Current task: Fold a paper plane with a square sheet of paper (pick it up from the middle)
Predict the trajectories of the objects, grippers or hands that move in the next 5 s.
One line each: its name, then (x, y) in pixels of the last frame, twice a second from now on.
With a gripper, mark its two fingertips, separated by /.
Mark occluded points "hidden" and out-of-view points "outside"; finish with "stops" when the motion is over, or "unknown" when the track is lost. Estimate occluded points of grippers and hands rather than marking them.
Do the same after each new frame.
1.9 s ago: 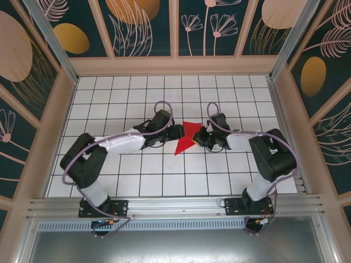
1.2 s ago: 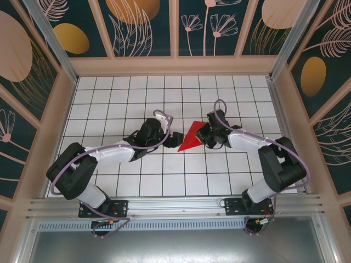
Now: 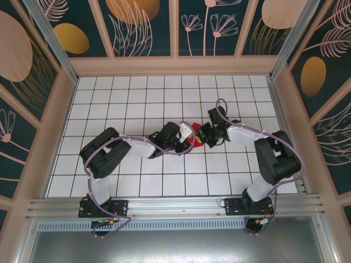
robot's left gripper: (187, 139)/(192, 145) (189, 141)/(191, 143) (191, 145)/(192, 146) (190, 149)/(191, 149) stops
robot's right gripper: (197, 139)/(197, 139) (197, 133)/(202, 142) (202, 132)/(208, 139) (199, 138)/(204, 142) (196, 138)/(201, 142) (194, 138)/(199, 142) (192, 138)/(198, 142) stops

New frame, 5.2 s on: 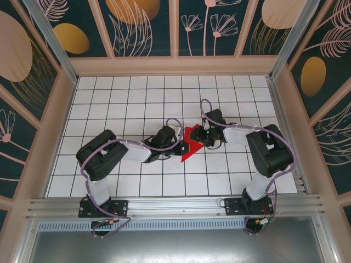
robot's right gripper: (191, 138)/(197, 142) (192, 139)/(198, 142) (192, 139)/(198, 142) (192, 139)/(198, 142) (192, 140)/(198, 142) (192, 140)/(198, 142) (193, 140)/(198, 142) (193, 140)/(198, 142) (193, 137)/(198, 140) (196, 131)/(196, 131) (191, 141)/(191, 141)

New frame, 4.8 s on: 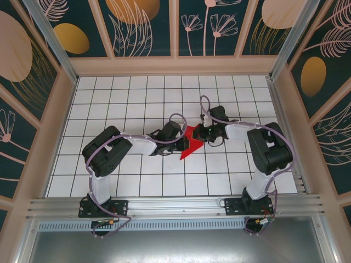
robot's left gripper: (187, 145)/(188, 145) (187, 145)/(188, 145) (184, 147)/(184, 147) (182, 148)/(182, 148) (182, 148)/(182, 148) (182, 148)/(182, 148) (181, 148)/(181, 148) (185, 143)/(186, 143) (183, 152)/(183, 152) (180, 155)/(181, 154) (175, 159)/(176, 159)
robot's right gripper: (192, 137)/(192, 137) (193, 139)/(193, 139) (196, 131)/(196, 131) (187, 139)/(187, 139) (203, 128)/(203, 128) (187, 136)/(187, 136) (187, 140)/(187, 140) stops

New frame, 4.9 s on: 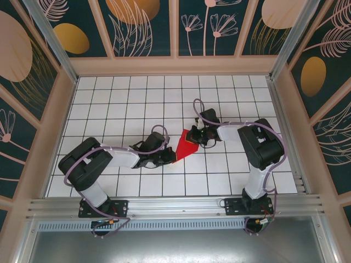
robot's left gripper: (176, 159)/(176, 159) (173, 161)/(173, 160) (180, 153)/(180, 153) (175, 158)/(176, 158) stops
robot's right gripper: (187, 140)/(187, 140) (187, 140)/(187, 140) (187, 140)/(187, 140) (187, 140)/(187, 140) (187, 134)/(187, 134) (180, 147)/(180, 147) (180, 148)/(180, 148) (181, 148)/(181, 148) (196, 133)/(196, 133) (183, 143)/(183, 143) (202, 125)/(202, 125)

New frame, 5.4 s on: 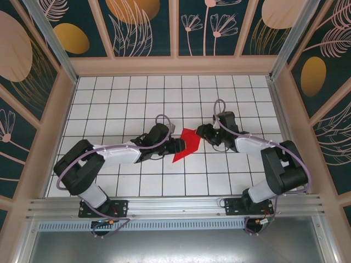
red folded paper: (188, 143) (187, 143) (187, 143) (187, 143) (187, 143) (188, 141) (189, 139) (187, 133) (184, 126) (183, 124) (179, 122)
robot's left gripper: (178, 147)/(184, 146) (167, 135)/(180, 132) (175, 140)/(184, 137) (176, 147)/(181, 146) (181, 145)/(183, 144) (182, 142)/(182, 142) (183, 138)/(183, 138) (171, 140)/(178, 133) (176, 135)/(180, 127) (178, 129)/(180, 127) (175, 129)/(176, 128)
robot's right gripper: (197, 132)/(202, 135) (192, 137)/(197, 142) (188, 137)/(194, 142) (188, 137)/(194, 142) (189, 134)/(194, 139) (189, 135)/(195, 141) (186, 131)/(189, 135) (189, 126)/(190, 126) (184, 117)/(184, 118) (181, 118)/(182, 119) (190, 114)/(194, 120)

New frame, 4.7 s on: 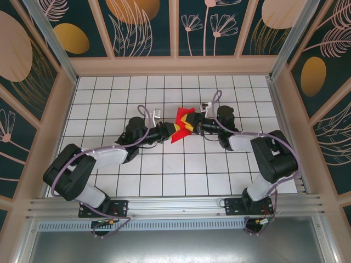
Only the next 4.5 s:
red folded paper: (183, 124) (177, 121) hidden (159, 128) (159, 128) (160, 129) (165, 133) (171, 139) stops
robot's left gripper: (178, 129)/(179, 128) (166, 125)/(168, 125) (149, 126)/(151, 126) (161, 132)/(174, 133) (137, 128)/(155, 123) (126, 139)/(144, 131) (129, 140)/(146, 133) (137, 138)/(153, 132) (146, 139)/(159, 132) (151, 142)/(162, 134)
robot's right gripper: (182, 119)/(182, 122) (197, 113)/(204, 119) (208, 118)/(218, 125) (210, 119)/(219, 126) (178, 130)/(184, 132) (156, 130)/(160, 132) (162, 135)/(167, 135) (170, 135)/(176, 134) (173, 136)/(182, 138) (172, 138)/(180, 141)

